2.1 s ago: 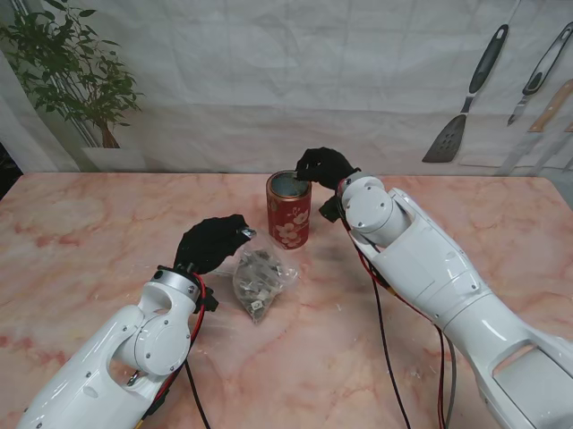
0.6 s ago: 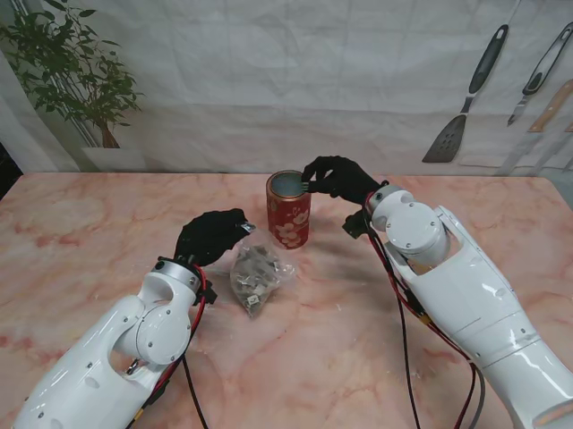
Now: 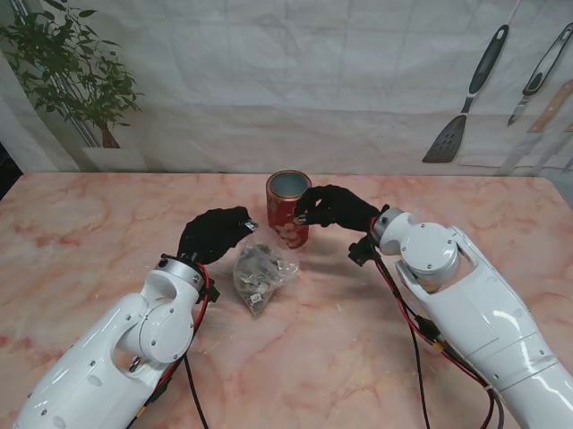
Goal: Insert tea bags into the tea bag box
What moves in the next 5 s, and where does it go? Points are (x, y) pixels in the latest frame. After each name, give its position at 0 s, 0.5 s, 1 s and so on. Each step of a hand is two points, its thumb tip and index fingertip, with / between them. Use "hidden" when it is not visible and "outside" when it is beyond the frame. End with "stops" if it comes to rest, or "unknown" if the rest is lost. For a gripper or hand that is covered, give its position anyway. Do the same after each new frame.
clear plastic bag of tea bags: (262, 269) (265, 269) (263, 268) (260, 267) (257, 265) (258, 274) (263, 280) (265, 281) (265, 286) (266, 288) (269, 290)
pyramid tea bag: (261, 258) (265, 258) (264, 258) (262, 257) (260, 256) (260, 266) (264, 272) (266, 273) (268, 277) (270, 280) (272, 282)
pyramid tea bag: (260, 271) (262, 271) (260, 271) (257, 269) (254, 268) (256, 278) (261, 283) (261, 286) (263, 290) (264, 293) (267, 295)
left black-gloved robot hand: (254, 227)/(249, 219) (258, 226)/(252, 218) (259, 225)/(253, 217) (257, 223)/(252, 216) (256, 222)/(251, 214) (269, 233)/(265, 225) (277, 237)/(272, 228) (280, 233)/(274, 225) (286, 237)/(280, 228) (290, 241)/(286, 232) (291, 241)/(286, 232)
right black-gloved robot hand: (296, 220)/(296, 212) (288, 240)/(286, 234) (282, 252)/(279, 245) (279, 257)/(276, 251) (277, 263)/(273, 257) (278, 252)/(276, 246) (285, 251)/(283, 244) (286, 259)/(283, 253) (281, 261)/(278, 255) (279, 266)/(274, 261) (280, 267)/(276, 262)

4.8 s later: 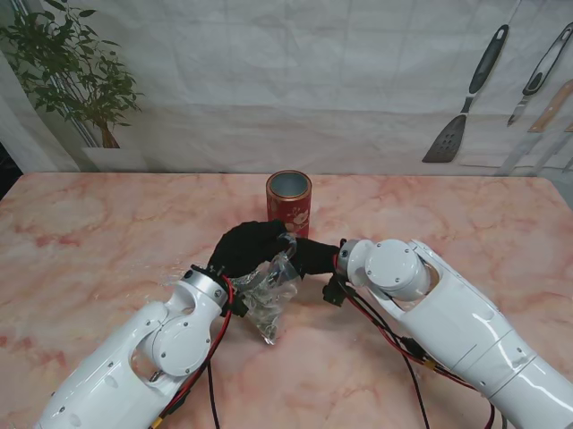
clear plastic bag of tea bags: (268, 290) (270, 290) (278, 288) (282, 285) (277, 285) (271, 283) (273, 287) (276, 290) (280, 284) (277, 277) (274, 271)
pyramid tea bag: (271, 282) (273, 282) (278, 281) (283, 278) (280, 278) (277, 278) (279, 280) (282, 280) (285, 272) (290, 260) (295, 249)
pyramid tea bag: (266, 295) (268, 295) (278, 293) (281, 291) (275, 291) (269, 288) (270, 291) (273, 293) (279, 289) (276, 282) (272, 275)
left black-gloved robot hand: (291, 241)/(286, 232) (292, 241)/(286, 232) (289, 240)/(285, 231) (287, 238)/(282, 229) (287, 237)/(283, 228) (290, 238)/(285, 228) (295, 242)/(290, 232) (296, 242)/(291, 232) (288, 237)/(283, 228) (281, 233)/(275, 224) (273, 230)/(267, 221)
right black-gloved robot hand: (279, 267)/(275, 262) (282, 267)/(277, 262) (290, 262)/(286, 256) (292, 260)/(289, 256) (293, 271)/(290, 273) (294, 276)/(291, 283) (291, 276)/(286, 282) (291, 272)/(286, 276) (298, 263)/(293, 260) (299, 254)/(296, 249) (300, 245)/(299, 238)

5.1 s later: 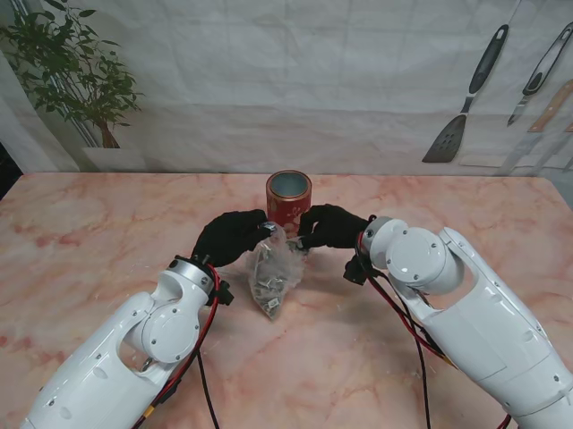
clear plastic bag of tea bags: (274, 271) (269, 271) (270, 276) (267, 278) (265, 280) (263, 282) (257, 279) stops
pyramid tea bag: (295, 246) (301, 226) (305, 206) (308, 184) (309, 162) (309, 143) (301, 132) (298, 169) (304, 181) (301, 181) (298, 185)
pyramid tea bag: (272, 275) (268, 273) (269, 276) (264, 276) (263, 277) (261, 278) (255, 275) (254, 274) (257, 274) stops
left black-gloved robot hand: (272, 229)/(266, 220) (269, 227)/(263, 218) (264, 230)/(259, 221) (263, 234)/(256, 224) (260, 235)/(254, 226) (258, 237)/(252, 228) (252, 237)/(246, 227) (252, 234)/(246, 225) (254, 233)/(248, 224) stops
right black-gloved robot hand: (300, 242)/(299, 235) (304, 223)/(305, 214) (307, 203)/(310, 195) (310, 182)/(312, 174) (312, 161)/(312, 155) (312, 142)/(312, 137) (304, 132)/(303, 128) (303, 166)/(301, 162) (310, 178)/(309, 174) (306, 176)/(303, 173) (303, 181)/(299, 178)

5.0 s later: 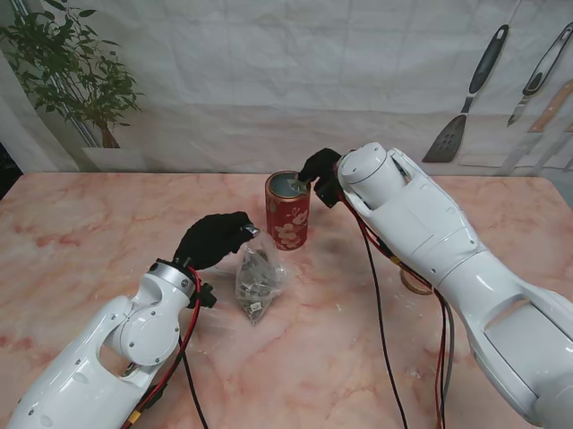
clear plastic bag of tea bags: (260, 277) (260, 276) (261, 274) (262, 273) (266, 269) (273, 267) (276, 266) (274, 264) (272, 266) (271, 270) (273, 271)
pyramid tea bag: (259, 273) (259, 273) (259, 272) (261, 271) (264, 268) (271, 267) (274, 266) (272, 264) (269, 266) (267, 270) (269, 272)
left black-gloved robot hand: (256, 231)/(250, 223) (256, 230)/(250, 221) (257, 228)/(250, 219) (258, 226)/(252, 217) (262, 222)/(256, 214) (269, 222)/(264, 213) (277, 221)/(271, 212) (280, 218)/(275, 210) (287, 220)/(281, 211) (295, 227)/(289, 218) (299, 231)/(294, 222)
right black-gloved robot hand: (303, 181)/(299, 178) (301, 178)/(296, 173) (300, 174)/(293, 168) (299, 178)/(293, 173) (298, 201)/(301, 204) (293, 225)/(296, 230) (292, 241)/(294, 247) (290, 249)/(293, 256) (290, 253)/(292, 259) (291, 252)/(290, 258) (294, 248)/(294, 255)

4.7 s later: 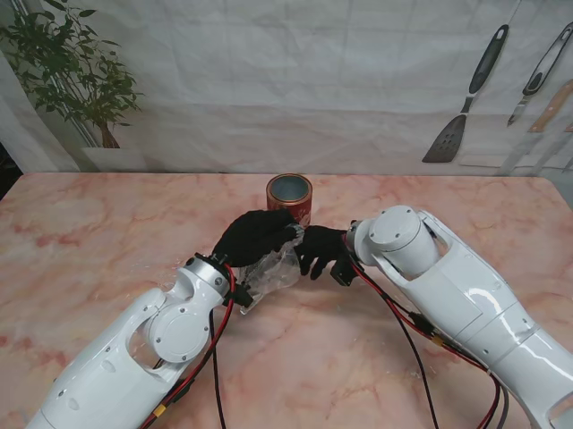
clear plastic bag of tea bags: (270, 271) (275, 272) (273, 273) (275, 276) (275, 276) (272, 275) (268, 273) (269, 277) (277, 282) (284, 281) (286, 280)
pyramid tea bag: (266, 272) (272, 273) (271, 274) (272, 275) (272, 276) hidden hidden hidden (279, 278) (287, 271) (292, 262)
left black-gloved robot hand: (299, 231)/(294, 222) (300, 231)/(295, 222) (303, 232)/(296, 222) (307, 235)/(301, 225) (312, 240)/(307, 230) (315, 242)/(310, 233) (317, 245)/(312, 235) (318, 249)/(312, 239) (309, 245)/(303, 234) (298, 239)/(293, 230) (292, 237)/(286, 228)
right black-gloved robot hand: (291, 250)/(289, 256) (296, 247)/(298, 253) (286, 253)/(280, 262) (285, 254)/(280, 264) (282, 259)/(277, 270) (281, 263)/(276, 274) (278, 264)/(272, 273) (278, 266)/(272, 274) (283, 259)/(278, 265) (291, 249)/(287, 254) (296, 241)/(293, 243)

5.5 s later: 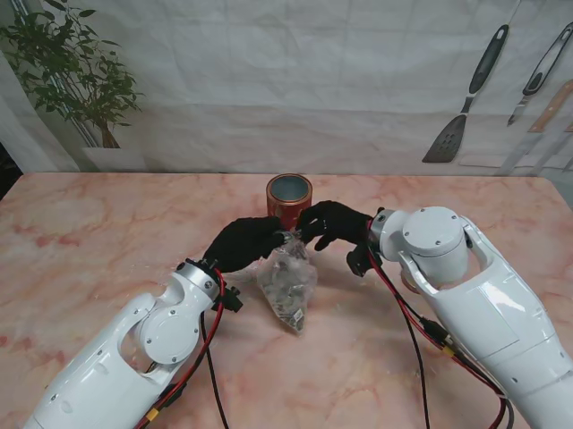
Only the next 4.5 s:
clear plastic bag of tea bags: (287, 282) (284, 281) (283, 280) (282, 281) stops
pyramid tea bag: (296, 251) (305, 242) (307, 229) (310, 212) (309, 199) (309, 186) (304, 185) (300, 184) (292, 185) hidden
right black-gloved robot hand: (298, 233)/(296, 228) (301, 225)/(300, 218) (306, 211)/(306, 205) (311, 195)/(312, 188) (311, 184)/(311, 178) (312, 173)/(311, 169) (306, 173)/(304, 168) (302, 172)/(299, 167) (297, 174)/(292, 168) (298, 175)/(290, 163)

